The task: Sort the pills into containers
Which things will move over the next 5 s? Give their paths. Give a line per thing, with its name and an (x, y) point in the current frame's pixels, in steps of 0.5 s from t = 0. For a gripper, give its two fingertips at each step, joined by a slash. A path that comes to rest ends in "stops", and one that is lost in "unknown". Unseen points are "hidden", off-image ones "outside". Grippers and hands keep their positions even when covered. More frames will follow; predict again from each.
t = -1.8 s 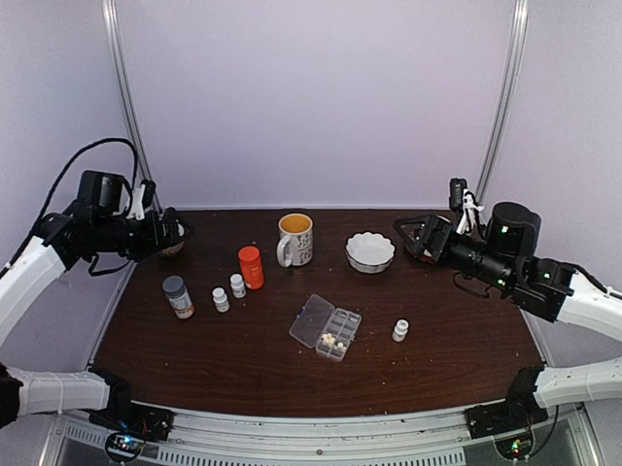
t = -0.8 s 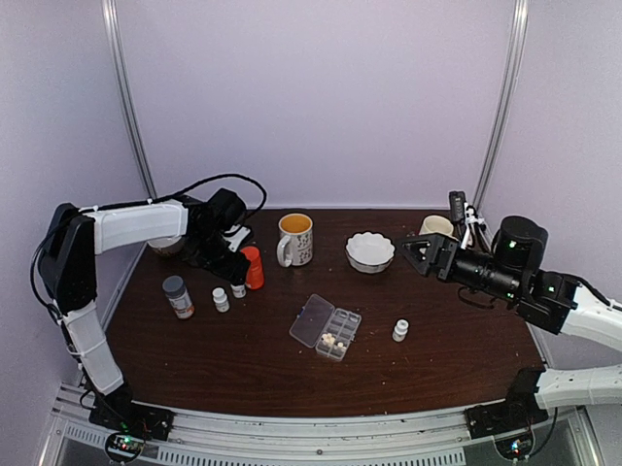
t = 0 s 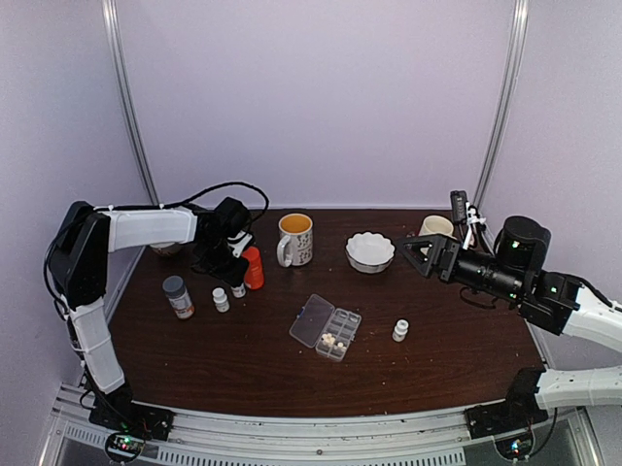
small white pill bottle: (238, 286) (234, 288) (251, 253) (293, 192) (317, 192) (320, 192) (320, 195) (320, 200) (321, 209) (323, 218) (331, 238)
white bottle cap: hidden hidden (242, 243) (279, 186) (303, 186) (305, 186) (305, 189) (305, 194) (305, 203) (307, 213) (315, 233)
robot's left gripper: (228, 278)/(240, 284) (228, 281)/(237, 285) (238, 246)/(247, 247) (277, 192)/(280, 187) (300, 194)/(301, 188) (302, 194)/(303, 189) (303, 197)/(304, 192) (303, 199)/(304, 194) (302, 209)/(303, 202) (293, 216)/(297, 192) (245, 174)/(257, 175)
robot's right gripper: (397, 243)/(413, 247) (394, 246)/(411, 249) (384, 251)/(399, 254) (346, 244)/(352, 245) (330, 212)/(335, 214) (329, 203)/(332, 205) (325, 202)/(329, 204) (323, 206)/(327, 206) (322, 225)/(332, 211) (325, 235)/(336, 217) (340, 243)/(348, 231)

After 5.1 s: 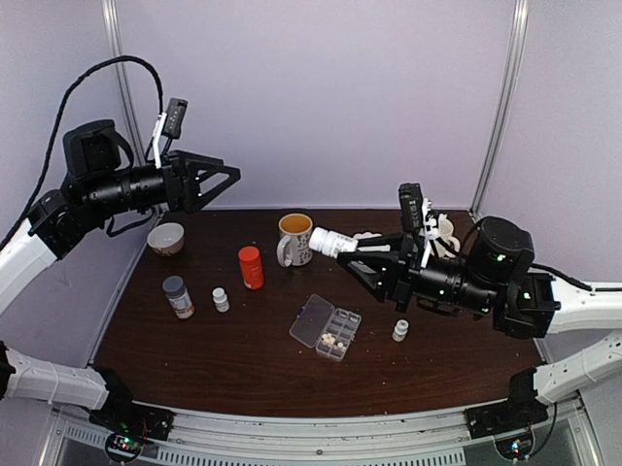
small white pill bottle: (333, 244) (326, 273) (307, 288) (298, 282) (296, 280) (296, 279) (296, 278) (299, 269) (314, 255) (330, 257) (346, 260)
white bottle cap: (318, 239) (309, 270) (291, 286) (281, 280) (280, 278) (280, 277) (279, 276) (281, 267) (296, 252) (310, 251) (296, 233)
robot's left gripper: (224, 165)/(240, 175) (250, 210)/(257, 265) (269, 225)/(269, 291) (282, 248)/(277, 305) (285, 251)/(281, 293) (283, 256)/(280, 286) (281, 261)/(279, 288) (282, 260)/(279, 281) (297, 239)/(296, 252) (309, 251)/(310, 252) (300, 234)/(299, 230)
robot's right gripper: (339, 259)/(345, 248) (333, 285)/(337, 278) (317, 299)/(320, 294) (308, 291)/(310, 287) (306, 289)/(308, 285) (306, 287)/(308, 283) (305, 287)/(307, 284) (305, 283)/(307, 278) (320, 266)/(325, 253) (337, 274)/(344, 254) (350, 276)/(359, 258)

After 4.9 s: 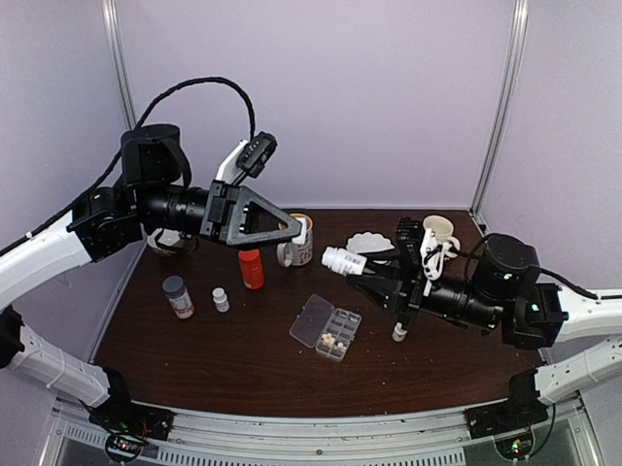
small white pill bottle: (344, 261) (359, 252) (361, 277) (356, 311) (356, 321) (357, 324) stops
white bottle cap: (299, 231) (277, 246) (247, 299) hidden hidden hidden hidden hidden (238, 342) stops
robot's left gripper: (301, 233)/(299, 229) (274, 246)/(278, 245) (246, 299)/(255, 302) (235, 330)/(244, 334) (235, 337)/(244, 342) (235, 337)/(244, 342) (233, 337)/(243, 342) (230, 329)/(246, 337) (250, 300)/(280, 309) (281, 312)/(302, 316) (291, 322)/(307, 322)
robot's right gripper: (348, 277)/(357, 259) (362, 266)/(368, 253) (365, 288)/(367, 281) (361, 324)/(362, 319) (364, 335)/(366, 332) (361, 332)/(364, 330) (361, 334)/(365, 333) (358, 332)/(362, 332) stops

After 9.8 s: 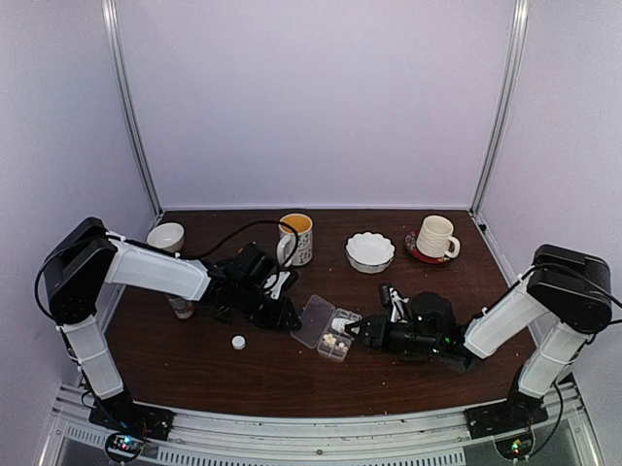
small white pill bottle: (346, 326) (347, 328) (347, 326) (352, 330) (357, 333) (359, 332) stops
robot's right gripper: (347, 329)/(353, 332) (348, 331)/(355, 334) (348, 329)/(354, 332) (352, 330)/(358, 333) (359, 334)/(365, 338) stops

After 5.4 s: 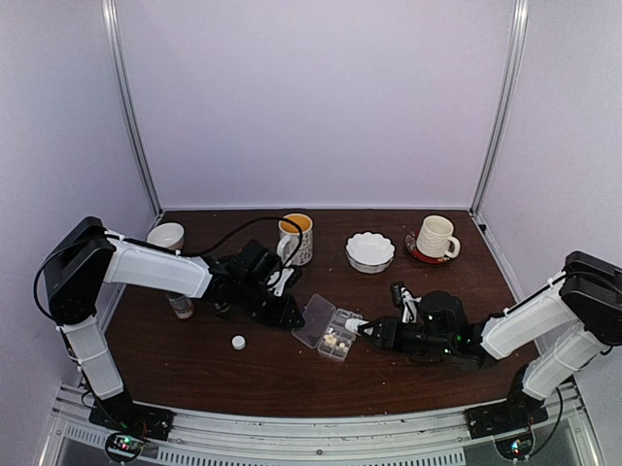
robot's left gripper: (298, 324)/(304, 325) (298, 324)/(304, 325) (299, 323)/(305, 324) (299, 324)/(305, 324) (298, 325)/(304, 326) (298, 324)/(304, 325) (299, 323)/(305, 324) (299, 323)/(305, 324) (299, 323)/(305, 324) (291, 311)/(309, 314) (262, 297)/(288, 304)

